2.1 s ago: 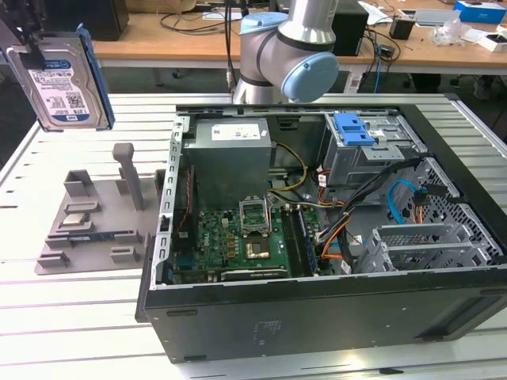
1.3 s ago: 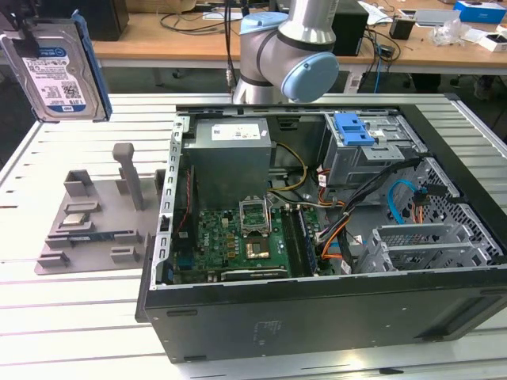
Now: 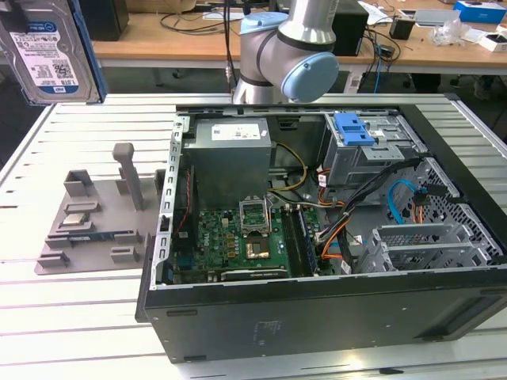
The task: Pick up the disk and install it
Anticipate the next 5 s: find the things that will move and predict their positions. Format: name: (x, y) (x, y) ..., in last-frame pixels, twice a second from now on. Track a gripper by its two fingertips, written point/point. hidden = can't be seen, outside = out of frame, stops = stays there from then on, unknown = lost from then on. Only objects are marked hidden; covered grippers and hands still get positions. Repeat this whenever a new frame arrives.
hard disk in blue caddy: (49, 50) (44, 37) (43, 31) (49, 29) (66, 29) (85, 29) (105, 29) (124, 29) (141, 29) (155, 29) (167, 29)
black two-finger gripper: (19, 32)/(24, 23) (12, 16)/(17, 8) (9, 9)/(14, 2) (16, 7)/(21, 0) (36, 7)/(41, 0) (58, 7)/(62, 0) (80, 7)/(84, 0) (103, 7)/(106, 0) (121, 7)/(124, 0) (135, 8)/(138, 0) (149, 8)/(151, 0)

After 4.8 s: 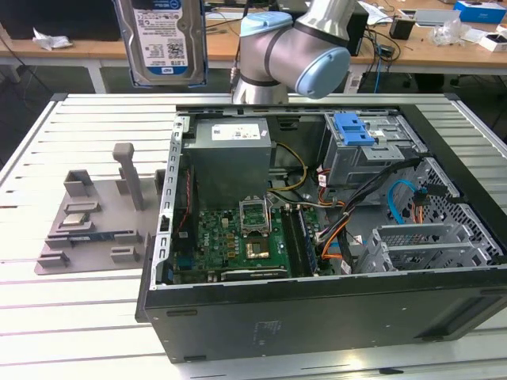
hard disk in blue caddy: (162, 29) (175, 29) (188, 29) (202, 29) (213, 29) (229, 29) (244, 30) (250, 32) (253, 40) (255, 47) (258, 55)
black two-finger gripper: (143, 8)/(146, 0) (157, 8)/(159, 0) (171, 8)/(172, 0) (185, 9)/(187, 0) (197, 9)/(198, 0) (215, 9)/(215, 0) (231, 10)/(231, 1) (237, 12)/(237, 2) (239, 19)/(239, 10) (241, 27)/(241, 17) (244, 35)/(243, 25)

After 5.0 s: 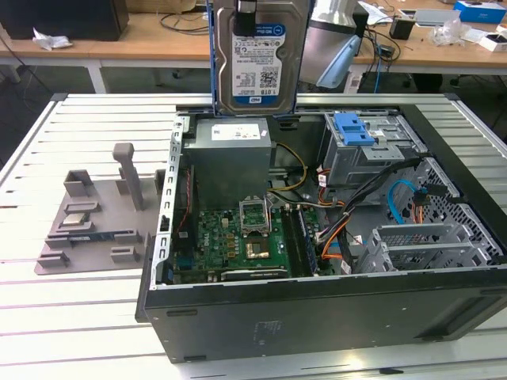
hard disk in blue caddy: (258, 55) (261, 62) (264, 68) (267, 77) (271, 89) (276, 101) (281, 117) (285, 132) (299, 142) (337, 143) (374, 143)
black two-finger gripper: (244, 35)/(243, 25) (247, 42)/(246, 31) (249, 49)/(248, 38) (252, 59)/(251, 47) (255, 73)/(254, 61) (259, 86)/(257, 73) (262, 104)/(261, 90) (266, 121)/(264, 106) (278, 133)/(276, 117) (320, 134)/(316, 118) (363, 135)/(357, 119)

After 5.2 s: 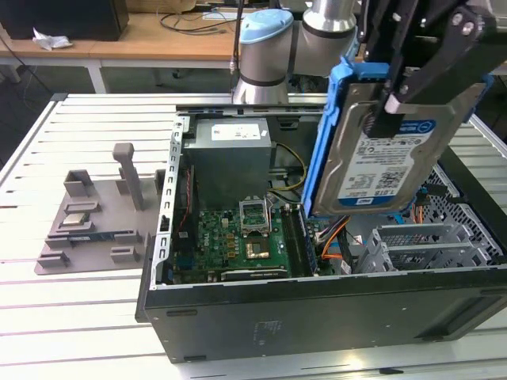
hard disk in blue caddy: (390, 143) (410, 144) (434, 153) (463, 167) (465, 172) (468, 176) (471, 180) (471, 180) (468, 183) (463, 188) (457, 194)
black two-finger gripper: (381, 135)/(374, 120) (404, 137)/(395, 121) (434, 146)/(424, 130) (468, 160)/(458, 144) (473, 165)/(463, 150) (478, 171)/(468, 155) (482, 175)/(471, 160) (482, 175)/(471, 160) (478, 178)/(468, 163) (473, 183)/(463, 168) (465, 190)/(456, 175)

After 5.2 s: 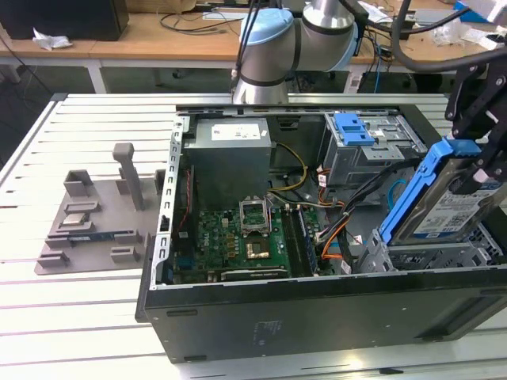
hard disk in blue caddy: (455, 197) (447, 206) (442, 212) (436, 219) (428, 230) (419, 241) (410, 251) stops
black two-finger gripper: (462, 192)/(453, 178) (454, 202)/(445, 188) (447, 210)/(439, 197) (440, 218)/(433, 206) (439, 218)/(431, 204) (438, 218)/(429, 203) (437, 217)/(427, 201) (437, 215)/(427, 201) (436, 212)/(428, 202) (435, 210)/(429, 202) (436, 205)/(431, 198)

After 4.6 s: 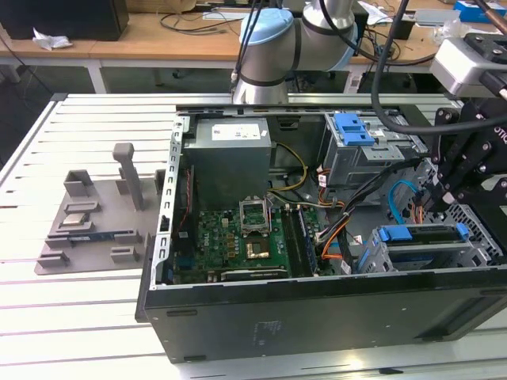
black power connector with orange wires: (435, 190) (435, 190) (435, 190) (435, 190) (435, 190) (435, 190) (435, 190) (436, 192) (438, 196) (439, 200) (441, 205)
black two-finger gripper: (435, 209)/(429, 202) (437, 204)/(432, 197) (438, 199)/(434, 193) (440, 194)/(436, 188) (442, 188)/(438, 183) (442, 184)/(439, 180) (446, 189)/(435, 177) (447, 194)/(434, 178) (447, 199)/(436, 186) (446, 205)/(437, 194) (446, 210)/(439, 202)

